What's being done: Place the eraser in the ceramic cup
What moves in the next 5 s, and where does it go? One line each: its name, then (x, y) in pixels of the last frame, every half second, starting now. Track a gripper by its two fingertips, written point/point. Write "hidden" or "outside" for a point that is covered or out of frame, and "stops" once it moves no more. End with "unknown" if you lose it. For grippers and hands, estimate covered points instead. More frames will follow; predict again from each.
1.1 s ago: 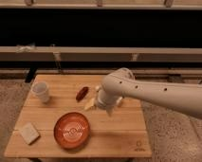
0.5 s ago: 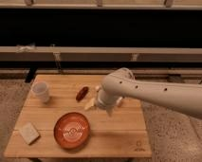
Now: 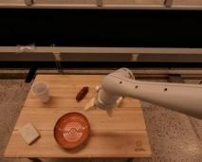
black eraser: hidden hidden hidden (124, 90) (124, 90) (124, 90) (124, 90) (124, 90) (124, 90) (124, 91) (121, 87)
robot's right gripper: (108, 115)/(85, 112) (108, 115)/(85, 112) (108, 115)/(85, 112) (113, 112)/(91, 107) (125, 98)/(105, 94) (133, 90)/(114, 85) (135, 88)/(118, 83) (133, 93)/(117, 86) (128, 92)/(120, 89) (125, 90)/(124, 90) (122, 86)/(121, 86)

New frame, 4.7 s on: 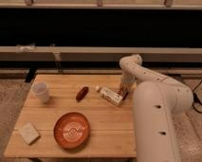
black eraser: (124, 92) (119, 84) (104, 80) (90, 83) (80, 86) (77, 86) (74, 85) (56, 82) (43, 81) (36, 81) (32, 82)
robot's right gripper: (125, 91)/(124, 90) (121, 83)/(120, 82) (106, 75)/(105, 75) (90, 80)/(89, 80) (78, 85)/(77, 85) (77, 85)/(76, 85) (73, 83)/(72, 83) (55, 80)/(54, 81) (41, 78)/(40, 79) (34, 80)/(33, 81) (30, 80)/(28, 82)

